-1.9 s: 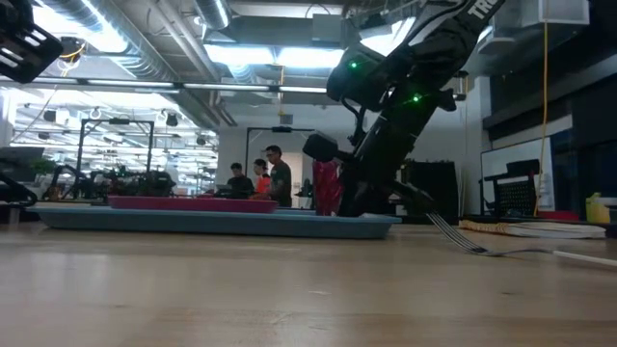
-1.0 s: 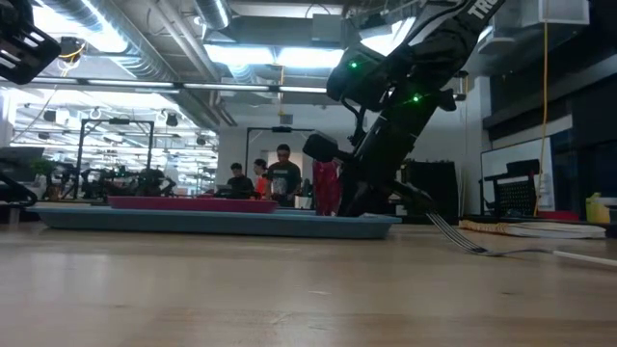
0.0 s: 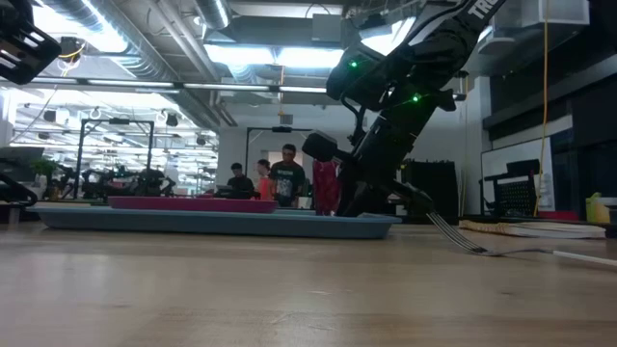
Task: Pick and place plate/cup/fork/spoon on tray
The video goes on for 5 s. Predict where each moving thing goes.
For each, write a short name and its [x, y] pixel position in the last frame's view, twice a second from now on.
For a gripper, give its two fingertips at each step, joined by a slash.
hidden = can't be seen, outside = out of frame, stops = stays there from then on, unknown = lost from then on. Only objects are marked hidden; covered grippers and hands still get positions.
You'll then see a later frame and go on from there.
metal fork: [536, 251] [536, 251] [536, 251] [536, 251] [536, 251] [536, 251] [536, 251] [536, 251] [536, 251] [532, 250] [513, 230]
robot's right gripper: [332, 231]/[335, 233] [332, 231]/[335, 233] [332, 229]/[336, 232] [329, 225]/[338, 231] [318, 159]/[326, 166] [428, 196]/[439, 202] [550, 213]/[560, 218] [545, 245]/[554, 247] [531, 283]/[541, 283] [519, 282]/[530, 282] [522, 279]/[523, 278]

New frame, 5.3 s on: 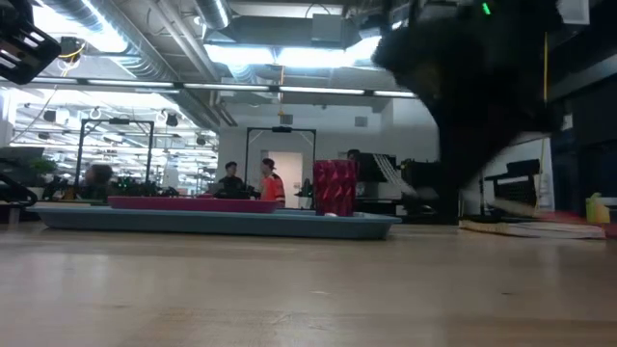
metal fork: [484, 200] [363, 175] [309, 181] [308, 212] stops
robot's right gripper: [450, 219]/[450, 219] [323, 150]/[323, 150] [303, 180]/[304, 180] [302, 212]/[302, 213] [301, 217]/[305, 219] [301, 219]/[305, 221] [300, 218]/[309, 222] [299, 179]/[312, 185] [311, 48]/[318, 55] outside/[413, 15] [490, 83]/[478, 94]

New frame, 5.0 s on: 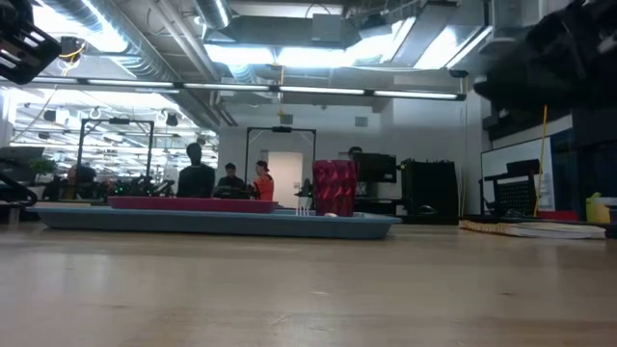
robot's right gripper: [490, 83]/[478, 94] [522, 75]/[505, 85] [536, 72]/[519, 81] [531, 59]/[515, 68] [512, 76]/[500, 85] stops

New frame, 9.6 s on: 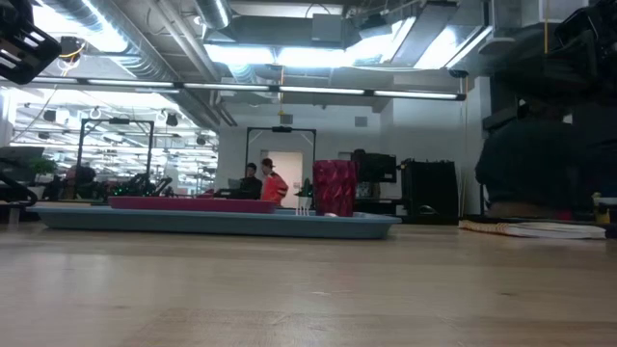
robot's left gripper: outside outside outside outside [3, 43]/outside [140, 84]/[139, 82] [188, 70]/[188, 69] [143, 24]/[142, 23] [124, 37]/[122, 36] [134, 71]/[132, 70] [147, 81]/[146, 81]

